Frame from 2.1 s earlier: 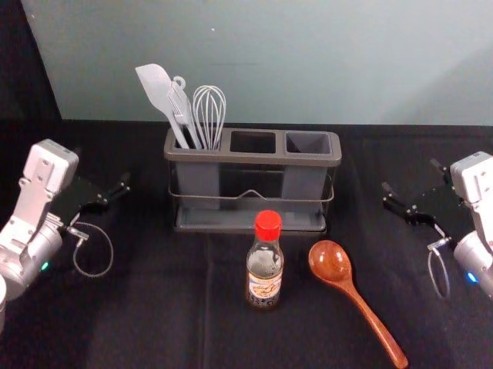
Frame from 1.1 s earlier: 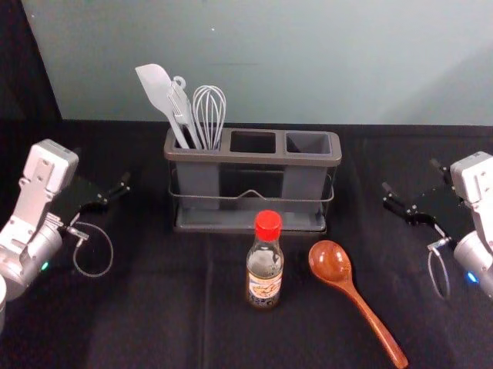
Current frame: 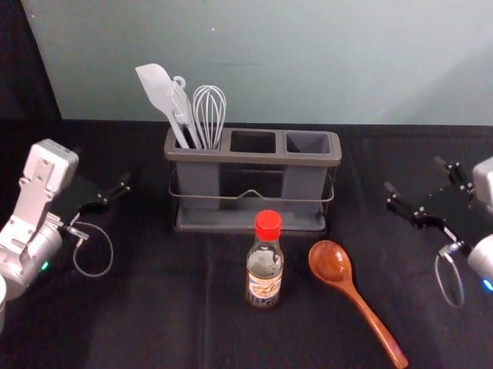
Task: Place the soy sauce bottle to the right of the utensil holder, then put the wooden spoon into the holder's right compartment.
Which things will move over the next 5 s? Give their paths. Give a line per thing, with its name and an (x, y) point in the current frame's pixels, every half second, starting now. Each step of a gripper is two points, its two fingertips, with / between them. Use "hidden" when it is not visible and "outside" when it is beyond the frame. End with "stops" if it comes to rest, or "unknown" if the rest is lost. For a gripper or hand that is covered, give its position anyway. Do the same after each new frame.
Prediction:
wooden spoon: (355, 297) (355, 297) (355, 297) (355, 297) (355, 297) (355, 297) (355, 297) (355, 297) (356, 296) (357, 292) (359, 274)
robot's right gripper: (388, 188)/(434, 163) (389, 203)/(434, 176) (340, 254)/(381, 224) (318, 264)/(358, 239) (307, 267)/(347, 242) (304, 268)/(342, 244) (304, 269)/(343, 246) (304, 267)/(342, 244) (306, 265)/(339, 246) (307, 265)/(339, 246) (311, 235)/(346, 213)

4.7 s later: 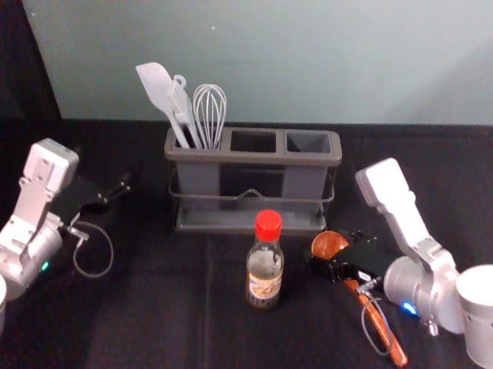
wooden spoon: (357, 290) (361, 263) (365, 236) (367, 221) (359, 177) (341, 117) (324, 89) (307, 69) (291, 49) (295, 79) (299, 110)
robot's right gripper: (307, 258)/(339, 238) (316, 219)/(353, 197) (324, 200)/(363, 177) (325, 184)/(366, 159) (317, 141)/(361, 113) (299, 76)/(345, 48) (275, 17)/outside (256, 4)/outside (252, 12)/outside (255, 35)/(295, 11) (263, 68)/(303, 46)

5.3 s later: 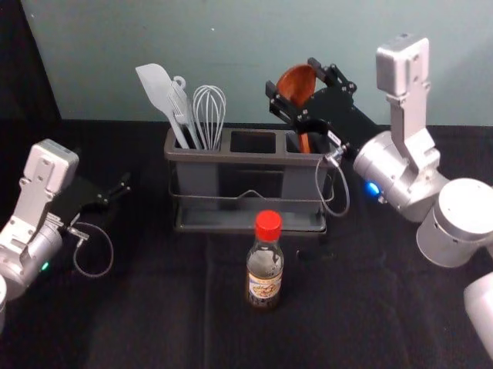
wooden spoon: (302, 128) (303, 136) (303, 143) (297, 144) stops
robot's right gripper: (269, 89)/(307, 67) (274, 108)/(312, 87) (273, 108)/(313, 85) (270, 110)/(315, 84) (270, 108)/(315, 81) (278, 91)/(326, 62) (298, 119)/(344, 84) (313, 198)/(353, 159) (303, 244)/(339, 201) (282, 253)/(315, 211) (265, 257)/(296, 211)

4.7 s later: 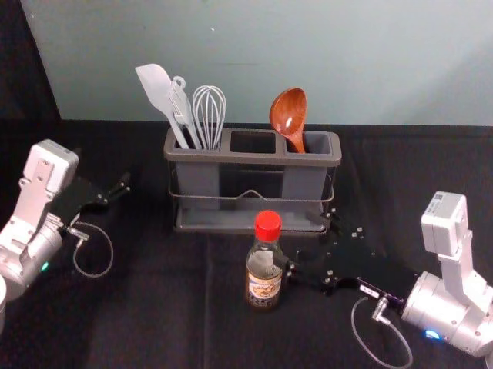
soy sauce bottle with red cap: (265, 263) (265, 263) (265, 263) (265, 263) (265, 263) (264, 263) (264, 263) (264, 263) (264, 263) (295, 256) (339, 248)
robot's right gripper: (275, 260)/(306, 216) (258, 255)/(288, 209) (240, 250)/(270, 205) (237, 249)/(268, 205) (243, 238)/(261, 212) (247, 234)/(259, 217) (247, 234)/(259, 217) (247, 234)/(259, 217) (247, 234)/(259, 217) (266, 225)/(278, 207) (336, 218)/(349, 201)

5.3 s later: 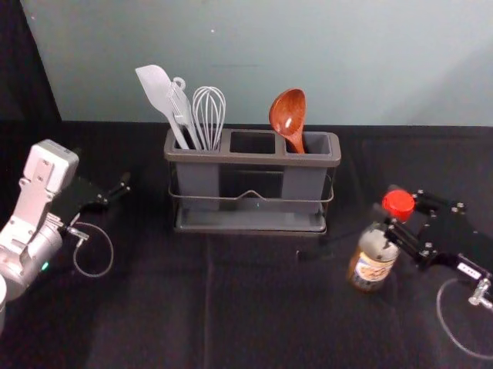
soy sauce bottle with red cap: (379, 244) (398, 222) (381, 201) (370, 187) (363, 182) (361, 180) stops
robot's right gripper: (376, 211)/(389, 195) (395, 187)/(410, 174) (377, 164)/(392, 153) (365, 150)/(380, 141) (356, 147)/(371, 138) (355, 145)/(370, 137) (355, 140)/(370, 131) (354, 142)/(368, 134) (353, 144)/(368, 136) (347, 147)/(373, 132) (342, 150)/(379, 129)

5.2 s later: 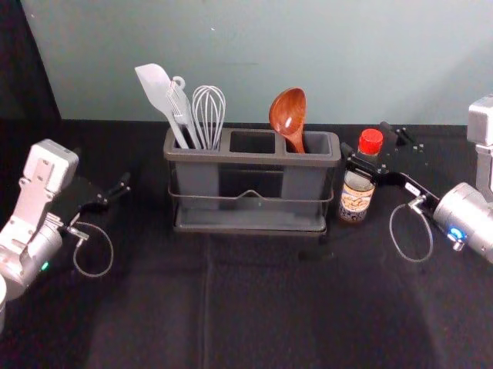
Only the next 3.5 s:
robot's right gripper: (342, 150)/(379, 129) (349, 144)/(388, 123) (366, 139)/(408, 115) (383, 174)/(424, 148) (374, 231)/(417, 207) (370, 241)/(417, 221) (364, 240)/(411, 220) (364, 240)/(412, 220)

